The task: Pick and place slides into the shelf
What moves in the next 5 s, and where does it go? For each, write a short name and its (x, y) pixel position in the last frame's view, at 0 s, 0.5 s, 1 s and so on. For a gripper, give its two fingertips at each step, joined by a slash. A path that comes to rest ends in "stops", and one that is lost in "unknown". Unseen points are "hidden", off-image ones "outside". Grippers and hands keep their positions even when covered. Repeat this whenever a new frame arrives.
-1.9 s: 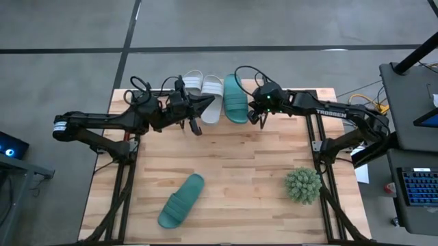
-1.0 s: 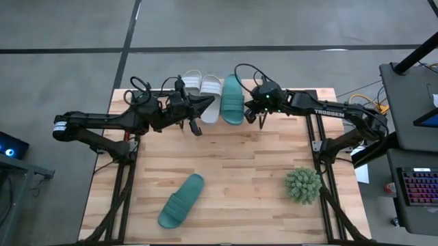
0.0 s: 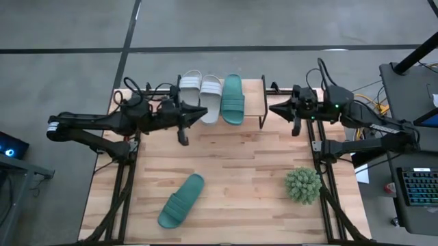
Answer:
green slide sandal: (181, 201) (181, 201) (181, 201) (181, 201) (181, 201) (181, 201) (181, 201) (181, 202) (176, 200) (182, 194) (196, 187)
robot's left gripper: (208, 109)/(208, 110) (195, 132)/(195, 138) (189, 155)/(187, 162) (181, 182)/(178, 191) (180, 197)/(175, 204) (180, 199)/(176, 206) (177, 201)/(173, 207) (175, 203)/(173, 206) (171, 206)/(171, 206) (169, 201)/(169, 201) (181, 192)/(181, 192)
robot's right gripper: (268, 108)/(268, 108) (264, 112)/(264, 112) (264, 114)/(264, 112) (263, 115)/(264, 111) (264, 117)/(264, 113) (264, 119)/(265, 114) (264, 119)/(265, 114) (264, 119)/(265, 114) (264, 119)/(265, 114) (266, 118)/(267, 113) (270, 116)/(270, 112)

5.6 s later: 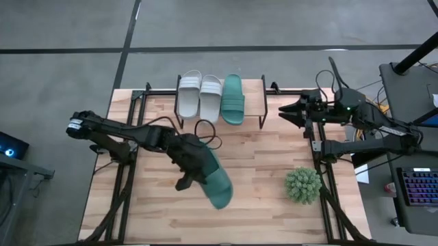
green slide sandal: (212, 178) (227, 159) (234, 147) (239, 132) (240, 122) (241, 112) (240, 105) (238, 97) (238, 94) stops
robot's left gripper: (206, 183)/(206, 183) (224, 166)/(224, 166) (229, 155)/(229, 155) (235, 138)/(235, 138) (239, 131)/(239, 131) (240, 117)/(240, 117) (240, 112)/(240, 112) (238, 106)/(238, 106) (240, 103)/(240, 103) stops
robot's right gripper: (278, 115)/(278, 110) (279, 114)/(279, 110) (279, 115)/(279, 111) (278, 124)/(277, 120) (278, 125)/(276, 117) (280, 119)/(279, 112) (277, 114)/(277, 106) (281, 111)/(279, 101) (275, 123)/(271, 113) (278, 108)/(280, 98) (270, 104)/(274, 95)

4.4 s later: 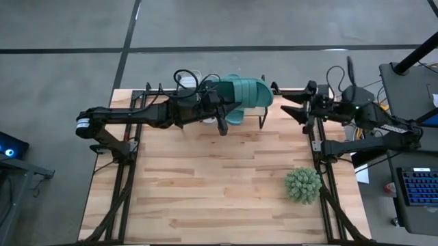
green slide sandal: (239, 93) (240, 93) (242, 94) (241, 96) (241, 98) (241, 98) (241, 98) (241, 98) (243, 96) (252, 85) (260, 71)
robot's left gripper: (240, 102)/(240, 102) (241, 102)/(241, 102) (242, 104)/(242, 104) (242, 106)/(242, 106) (242, 108)/(242, 108) (243, 109)/(243, 109) (243, 109)/(243, 109) (243, 109)/(243, 110) (241, 103)/(244, 113) (228, 85)/(235, 98) (202, 65)/(212, 77)
robot's right gripper: (280, 107)/(281, 97) (270, 106)/(274, 97) (268, 103)/(272, 94) (268, 102)/(272, 94) (268, 101)/(272, 93) (269, 101)/(271, 95) (269, 98)/(270, 97) (270, 99)/(270, 98) (272, 97)/(272, 96) (282, 92)/(283, 91) (289, 81)/(290, 81)

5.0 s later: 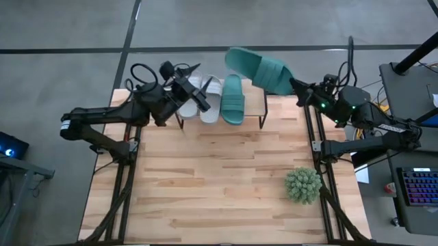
green slide sandal: (260, 71) (257, 57) (256, 61) (253, 71) (250, 82) (249, 85) (248, 87) stops
robot's left gripper: (202, 65)/(212, 77) (187, 61)/(198, 72) (171, 56)/(182, 68) (178, 60)/(188, 72) (208, 86)/(212, 101) (225, 92)/(223, 106) (228, 86)/(225, 96) (233, 87)/(231, 96) (236, 89)/(234, 97) (238, 92)/(235, 101) (240, 93)/(239, 96)
robot's right gripper: (289, 81)/(290, 81) (284, 73)/(284, 73) (274, 79)/(274, 80) (271, 99)/(271, 100) (268, 103)/(268, 103) (268, 105)/(268, 105) (267, 107)/(268, 107) stops

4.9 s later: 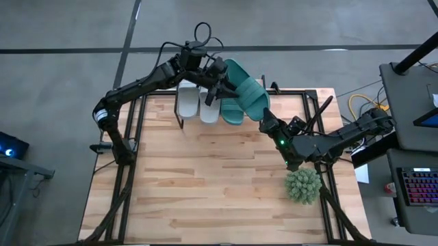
green slide sandal: (246, 90) (246, 91) (244, 88) (240, 81) (237, 74) stops
robot's left gripper: (240, 92)/(239, 97) (240, 94)/(240, 94) (239, 94)/(239, 94) (235, 82)/(235, 82) (235, 77)/(235, 77) (235, 75)/(235, 75) (234, 72)/(234, 72) (234, 71)/(234, 71) (234, 70)/(234, 70) (234, 71)/(234, 71) (234, 74)/(234, 74)
robot's right gripper: (265, 109)/(266, 109) (265, 109)/(266, 109) (270, 104)/(272, 105) (271, 118)/(272, 115) (287, 138)/(288, 132) (261, 82)/(262, 79) (269, 84)/(271, 79) (280, 103)/(287, 93) (285, 110)/(293, 105) (283, 121)/(289, 117) (267, 154)/(270, 151)

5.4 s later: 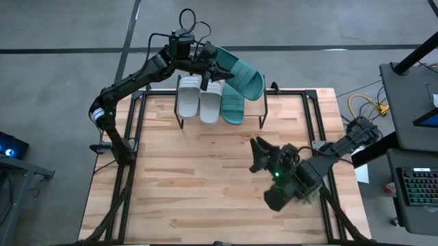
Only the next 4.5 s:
green slide sandal: (237, 73) (237, 73) (237, 73) (237, 72) (237, 71) (237, 71) (237, 74) (239, 82) (239, 92) (238, 94)
robot's left gripper: (233, 75)/(233, 75) (233, 76)/(233, 76) (233, 76)/(233, 76) (233, 75)/(233, 75) (233, 73)/(233, 73) (234, 73)/(234, 73) (234, 74)/(234, 74) (233, 84)/(233, 84) (232, 93)/(232, 93) (231, 95)/(231, 95)
robot's right gripper: (252, 140)/(257, 138) (249, 133)/(256, 127) (257, 124)/(260, 119) (268, 106)/(271, 100) (291, 91)/(298, 90) (291, 91)/(296, 92) (274, 107)/(276, 103) (279, 102)/(283, 99) (272, 108)/(275, 103) (257, 105)/(260, 96)

